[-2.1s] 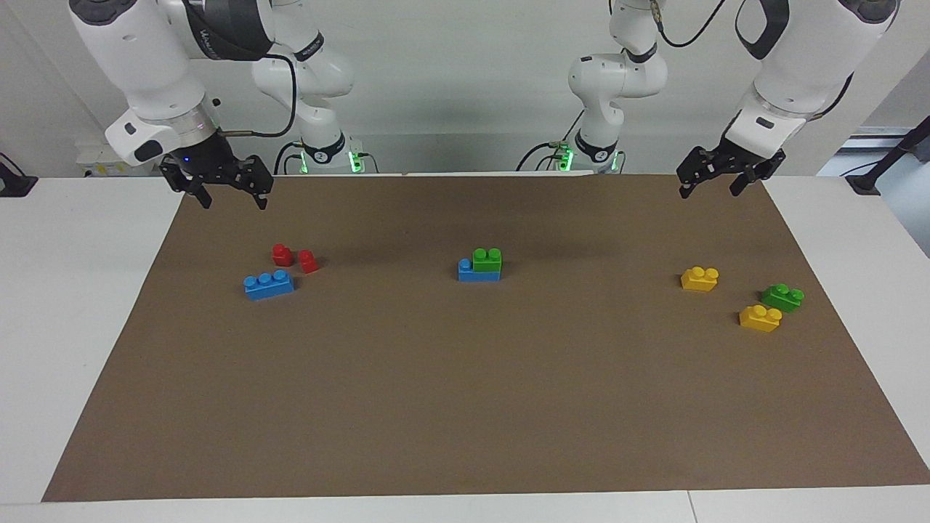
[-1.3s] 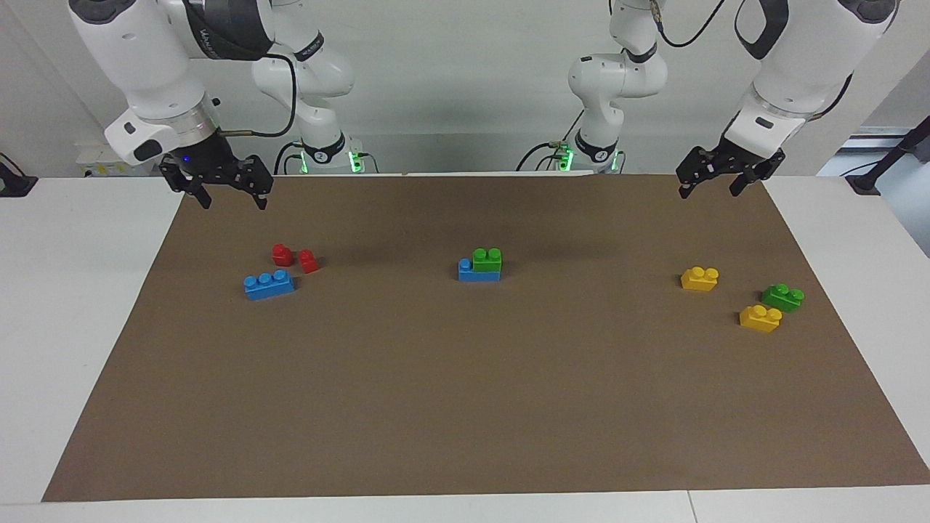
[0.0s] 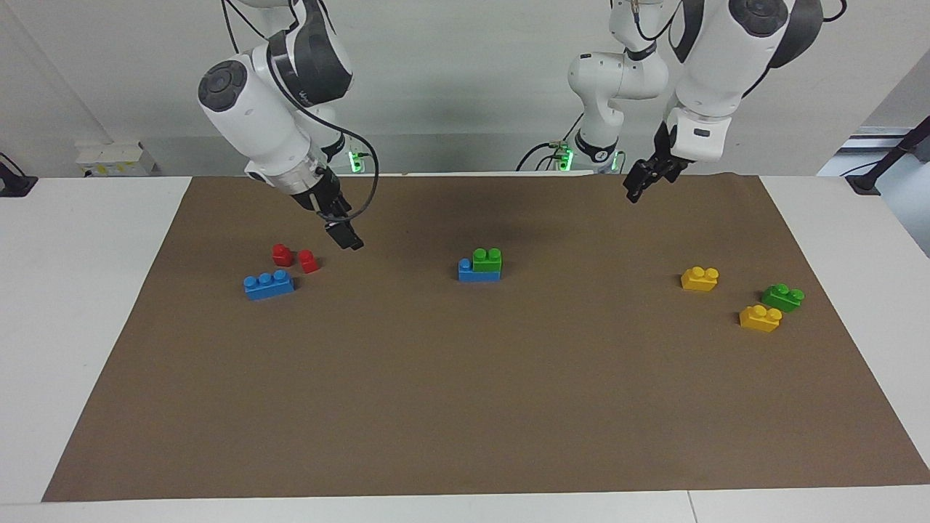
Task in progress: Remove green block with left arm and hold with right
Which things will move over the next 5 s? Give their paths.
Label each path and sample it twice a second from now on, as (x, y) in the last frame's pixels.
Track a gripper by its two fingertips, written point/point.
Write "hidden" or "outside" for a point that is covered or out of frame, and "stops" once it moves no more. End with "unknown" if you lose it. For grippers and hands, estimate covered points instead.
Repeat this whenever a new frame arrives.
robot's left gripper: (634, 200)/(668, 180) (597, 216)/(604, 186) (557, 229)/(553, 197) (522, 252)/(513, 221) (508, 260)/(496, 230) (503, 268)/(491, 238) stops
robot's right gripper: (349, 213)/(360, 246) (379, 225)/(381, 261) (411, 234)/(410, 268) (431, 234)/(432, 266) (448, 238)/(447, 269) (453, 246)/(452, 276) (457, 250)/(457, 280) (458, 255)/(460, 284) (462, 256)/(465, 285) (464, 263)/(466, 281) (466, 267)/(468, 278)

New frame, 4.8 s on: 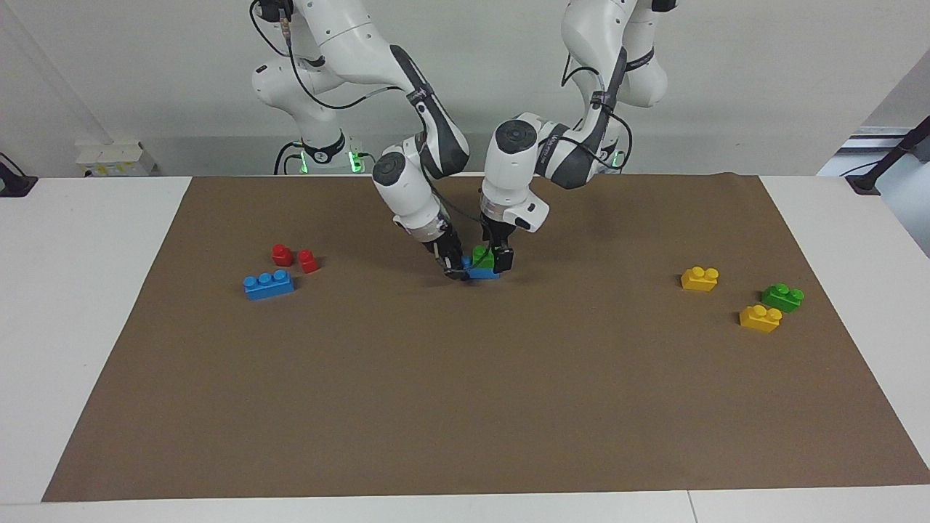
green block: (487, 257) (487, 253) (485, 253) (498, 250) (556, 260) (629, 272) (657, 280) (686, 288) (690, 297) (687, 304) (686, 308)
long blue block: (478, 269) (478, 266) (478, 266) (477, 266) (443, 273) (350, 285) (331, 293) (312, 300) (305, 305) stops
robot's left gripper: (498, 273)/(487, 243) (496, 270)/(488, 248) (492, 264)/(489, 252) (508, 259)/(505, 248) (564, 270)/(561, 258) (636, 283)/(636, 271) (695, 285)/(696, 273) (701, 303)/(704, 292) (697, 308)/(701, 298) (692, 319)/(696, 309) (693, 323)/(701, 306)
robot's right gripper: (466, 267)/(467, 278) (466, 267)/(468, 278) (465, 268)/(467, 278) (465, 268)/(467, 279) (430, 277)/(432, 288) (337, 289)/(339, 301) (307, 302)/(309, 314) (297, 308)/(298, 320) stops

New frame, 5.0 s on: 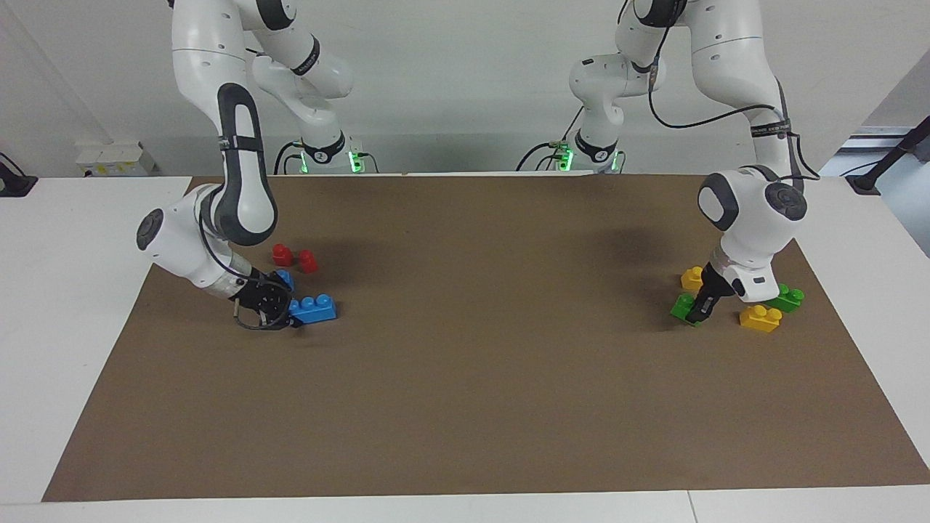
robot's left gripper: (693, 322)/(700, 307) (706, 319)/(722, 292) (707, 281)/(738, 262) (716, 241)/(757, 230) (706, 207)/(752, 201) (701, 201)/(746, 197) stops
robot's right gripper: (301, 313)/(301, 325) (304, 307)/(304, 330) (301, 301)/(302, 331) (293, 289)/(294, 323) (269, 265)/(273, 299) (227, 247)/(251, 270) (217, 238)/(243, 259) (213, 237)/(242, 257) (194, 221)/(233, 233) (175, 194)/(225, 195) (185, 188)/(239, 185)

